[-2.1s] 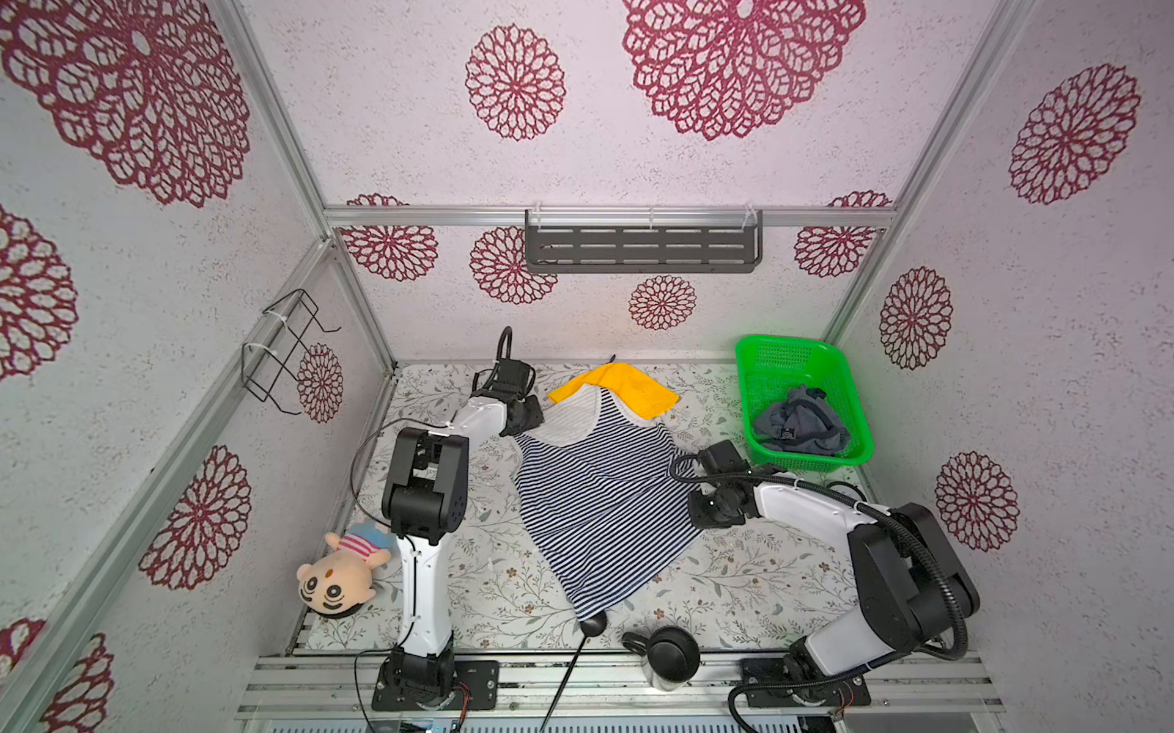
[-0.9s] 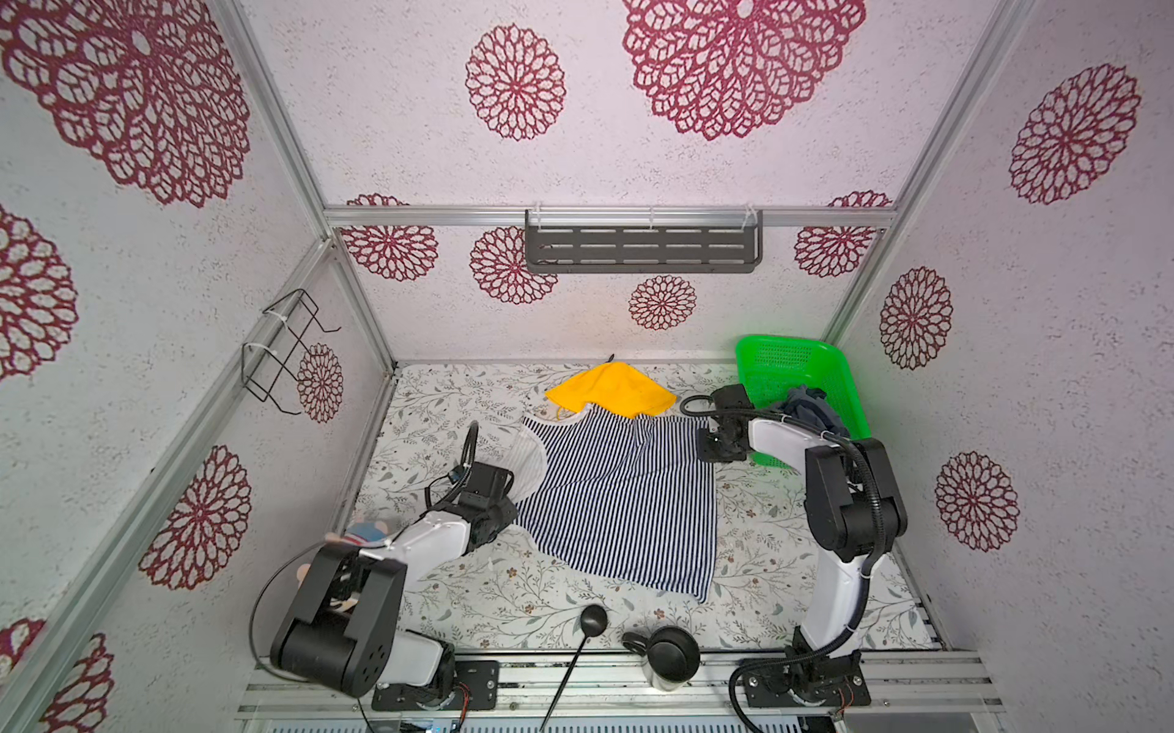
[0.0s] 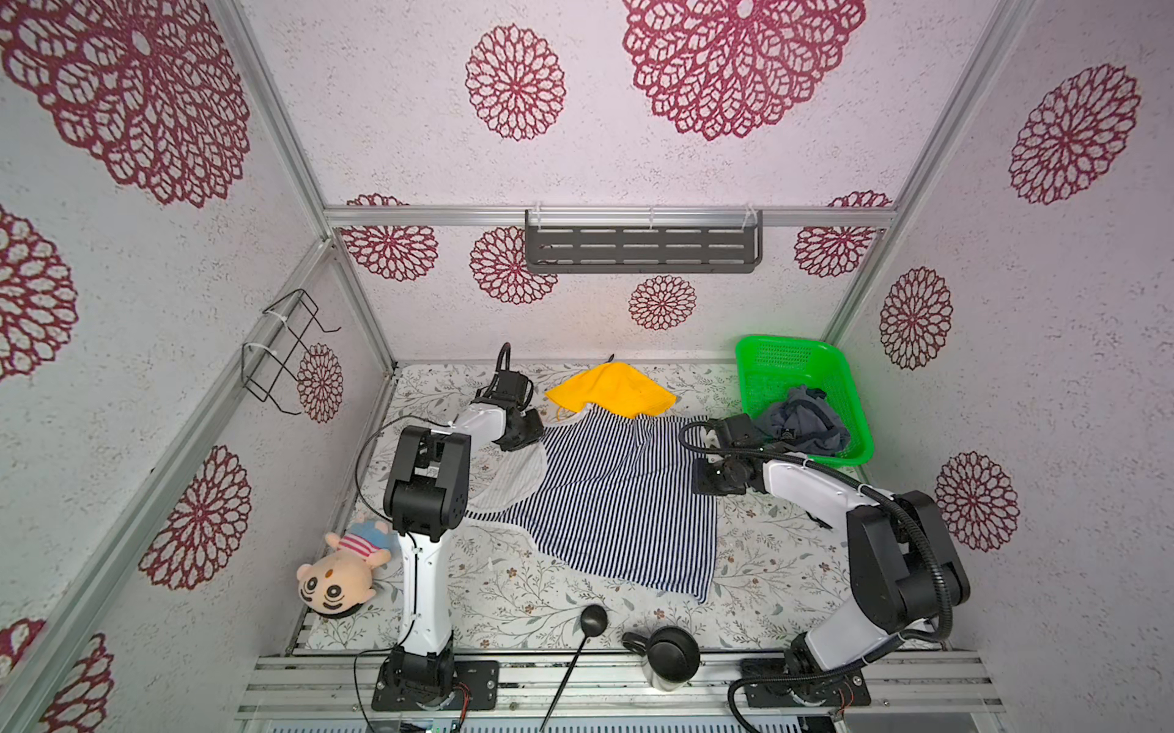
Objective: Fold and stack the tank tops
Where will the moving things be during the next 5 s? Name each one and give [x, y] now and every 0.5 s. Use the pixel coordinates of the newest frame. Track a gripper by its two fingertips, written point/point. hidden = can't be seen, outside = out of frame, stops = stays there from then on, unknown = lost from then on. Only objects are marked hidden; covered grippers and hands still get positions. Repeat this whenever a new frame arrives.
left gripper: [526, 449]/[539, 440] [516, 440]/[523, 432] [503, 447]/[510, 441] [490, 454]/[497, 449] [491, 497]/[500, 489] [493, 540]/[503, 528] [492, 539]/[506, 526] [473, 561]/[484, 548] stops
right gripper: [695, 493]/[693, 482] [693, 500]/[690, 491] [705, 490]/[702, 479] [717, 480]/[714, 467] [719, 511]/[715, 499] [720, 543]/[717, 530] [725, 542]/[719, 530] [736, 563]/[728, 552] stops

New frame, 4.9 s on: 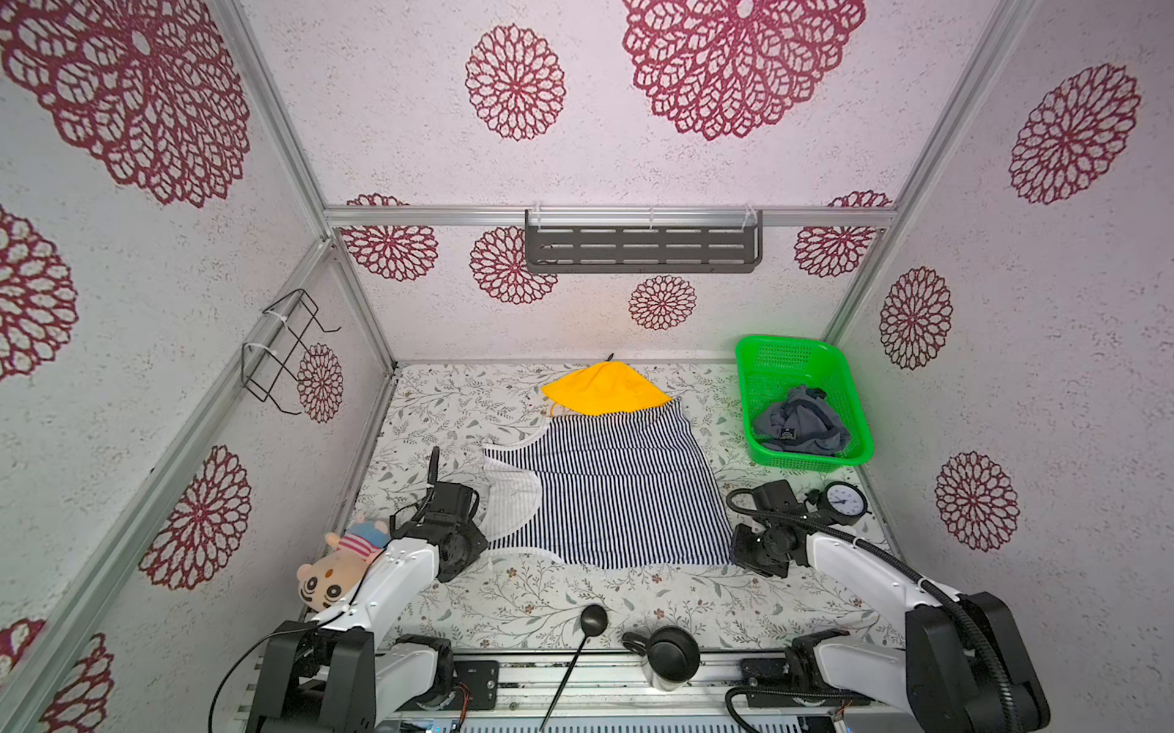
navy and white striped tank top: [613, 489] [613, 489] [613, 489] [609, 486] [604, 479] [599, 475] stops
left gripper: [477, 557]/[488, 546] [477, 557]/[488, 546] [481, 553]/[486, 548] [471, 547]/[477, 541] [464, 532]/[470, 526] [463, 509]/[469, 504] [459, 499]/[465, 493] [457, 494]/[463, 488] [476, 478]/[489, 467] [532, 490]/[547, 479] [568, 497]/[582, 487]
right gripper: [736, 566]/[730, 555] [736, 568]/[732, 561] [736, 566]/[732, 561] [737, 546]/[732, 540] [731, 521]/[726, 515] [719, 497]/[714, 491] [710, 480]/[704, 474] [704, 469]/[698, 464] [694, 485]/[687, 475] [681, 501]/[675, 490] [680, 511]/[674, 501]

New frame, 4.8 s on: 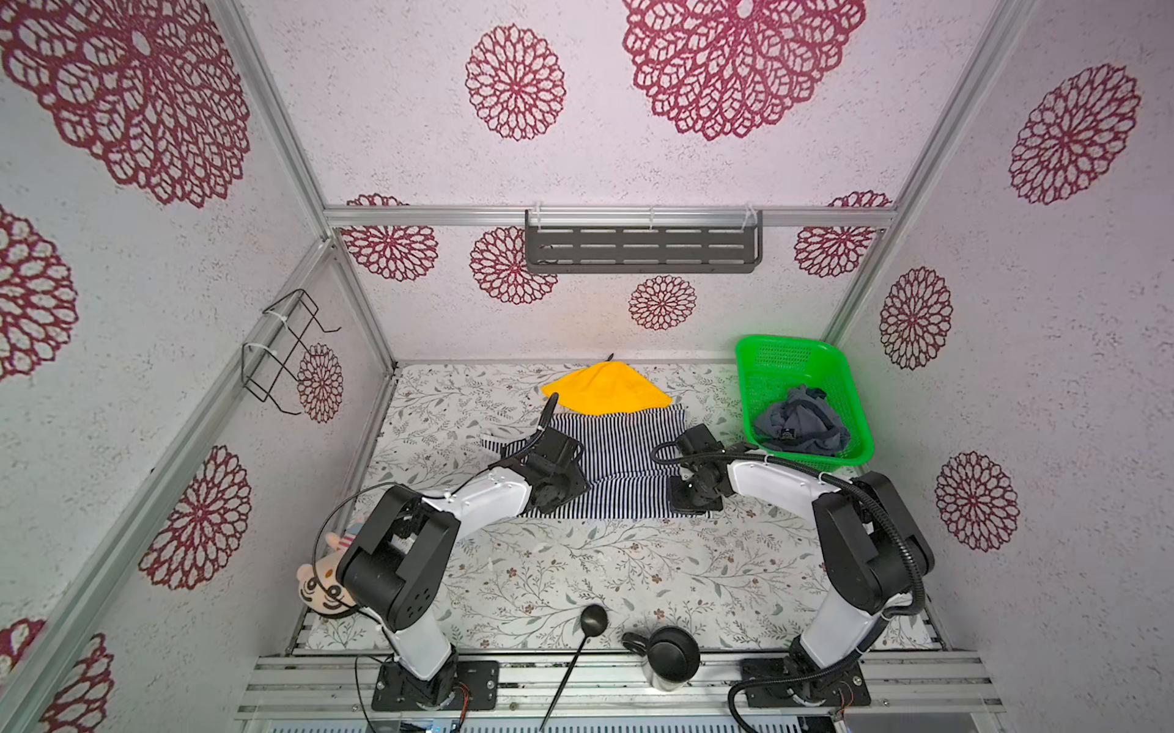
left gripper: [570, 502]/[585, 491] [564, 487]/[576, 478] [559, 477]/[568, 469] [555, 474]/[564, 466] [560, 478]/[572, 469] [572, 500]/[587, 491] [570, 497]/[585, 491] [559, 476]/[572, 470] [558, 482]/[571, 474] stops
right gripper: [673, 509]/[668, 498] [692, 515]/[687, 507] [712, 520]/[706, 512] [713, 516]/[707, 506] [700, 511]/[694, 500] [696, 512]/[691, 501] [695, 511]/[690, 500] [705, 503]/[699, 492] [715, 485]/[710, 474] stops

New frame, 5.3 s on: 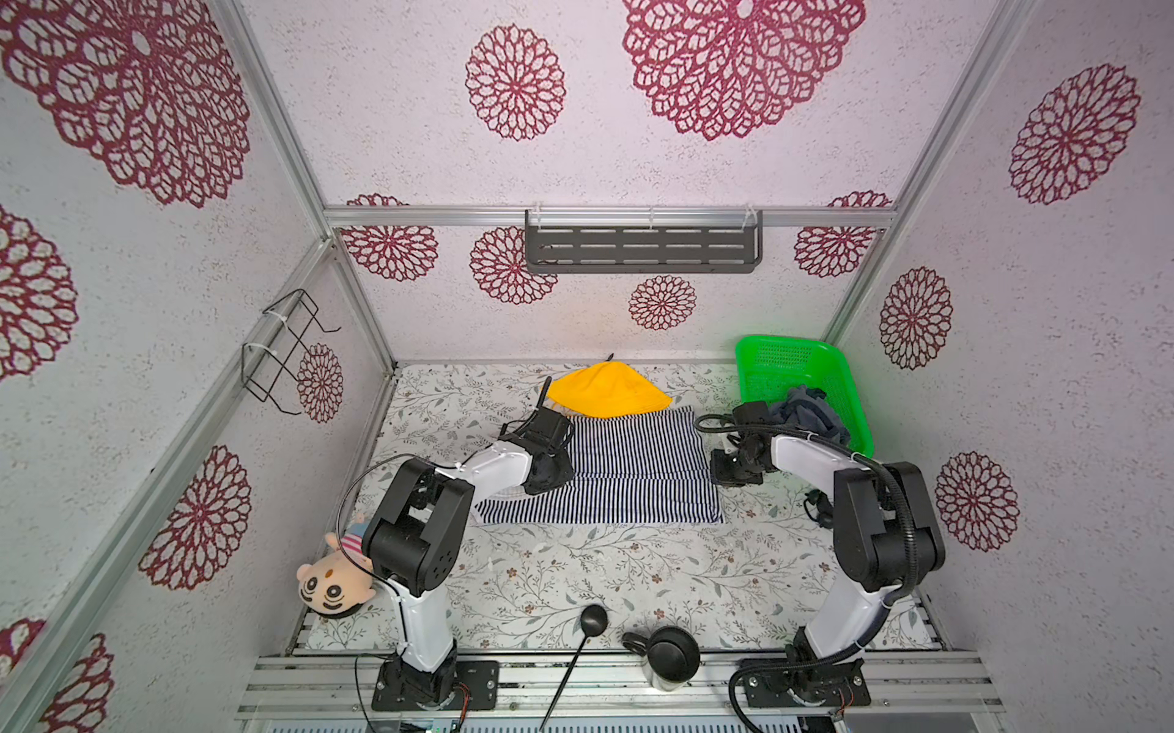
navy and white striped tank top: [602, 471] [602, 471] [602, 471] [601, 470] [600, 467] [600, 467] [604, 467] [604, 474] [604, 481] [604, 488] [604, 494]
left gripper: [560, 486]/[572, 478] [563, 481]/[571, 477] [563, 480]/[570, 476] [563, 479]/[570, 475] [559, 475]/[567, 469] [558, 478]/[570, 471] [534, 509]/[547, 500] [527, 526]/[538, 518] [522, 525]/[531, 518] [510, 506]/[521, 497] [499, 486]/[511, 476]
right gripper: [715, 484]/[710, 475] [712, 479]/[708, 473] [708, 478]/[705, 472] [710, 472]/[706, 467] [708, 462]/[704, 456] [707, 465]/[701, 456] [711, 492]/[704, 483] [715, 511]/[709, 503] [716, 509]/[711, 502] [715, 482]/[709, 473] [713, 454]/[707, 444]

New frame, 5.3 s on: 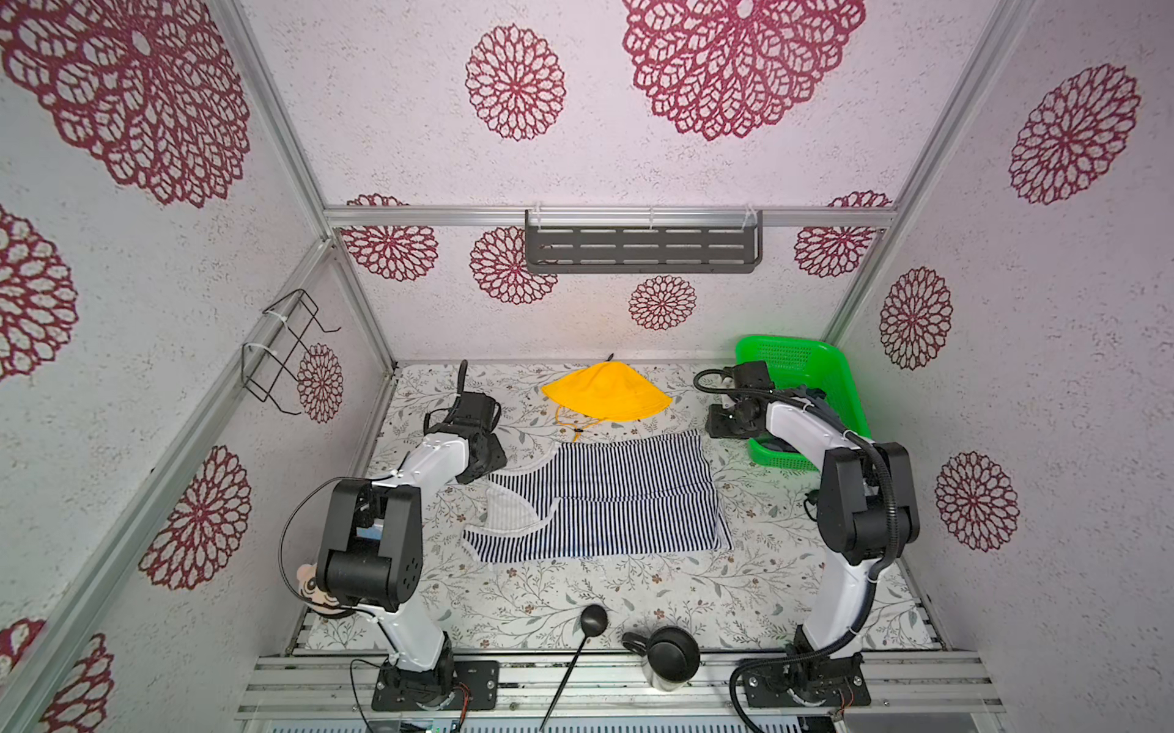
left gripper: [492, 475]/[504, 464] [494, 476]/[507, 465] [495, 476]/[508, 465] [499, 473]/[507, 465] [499, 468]/[504, 463] [496, 477]/[502, 471] [495, 476]/[504, 468] [529, 443]/[543, 435] [552, 448]/[566, 442] [556, 452]/[567, 447] [558, 458]/[566, 454]

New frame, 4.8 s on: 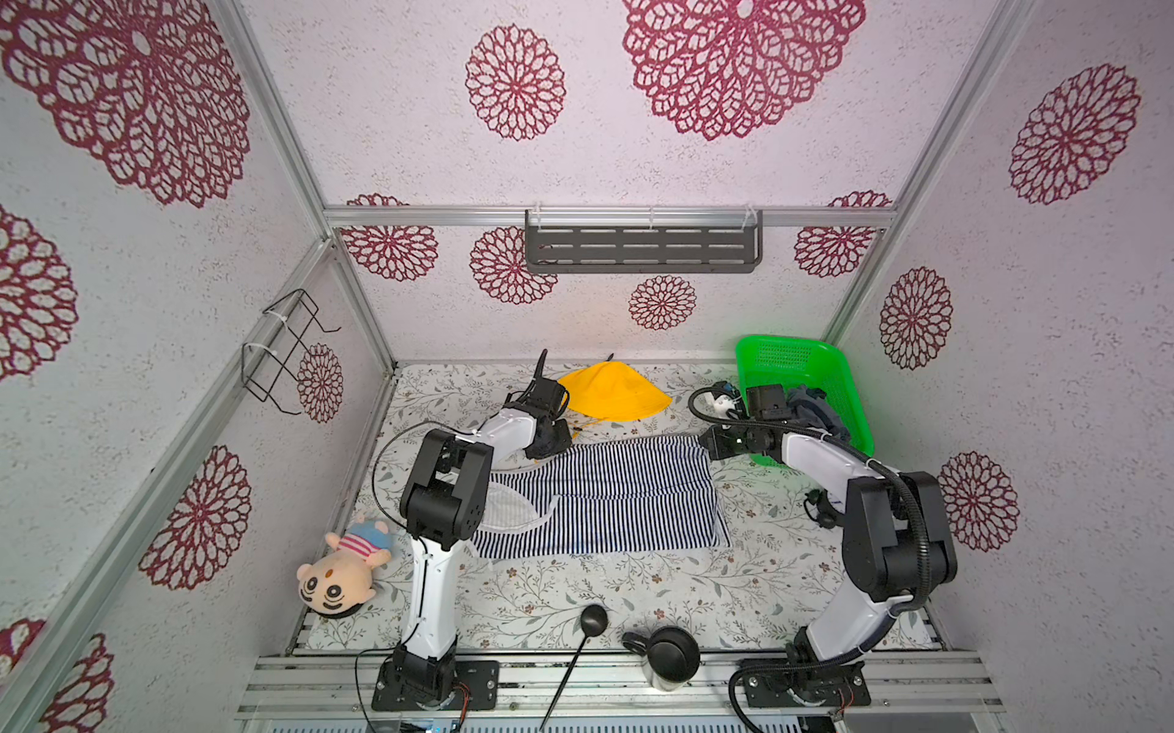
left gripper: [558, 453]/[565, 449] [559, 465]/[566, 461] [560, 477]/[568, 474] [561, 489]/[568, 485] [559, 494]/[567, 490] [556, 504]/[565, 500] [548, 528]/[565, 521] stops
right gripper: [704, 443]/[699, 436] [709, 452]/[704, 445] [714, 460]/[709, 453] [717, 469]/[714, 462] [717, 479]/[714, 472] [721, 496]/[716, 487] [730, 531]/[725, 518] [715, 535]/[709, 524] [710, 535]/[704, 524] [715, 537]/[712, 528] [718, 544]/[714, 535]

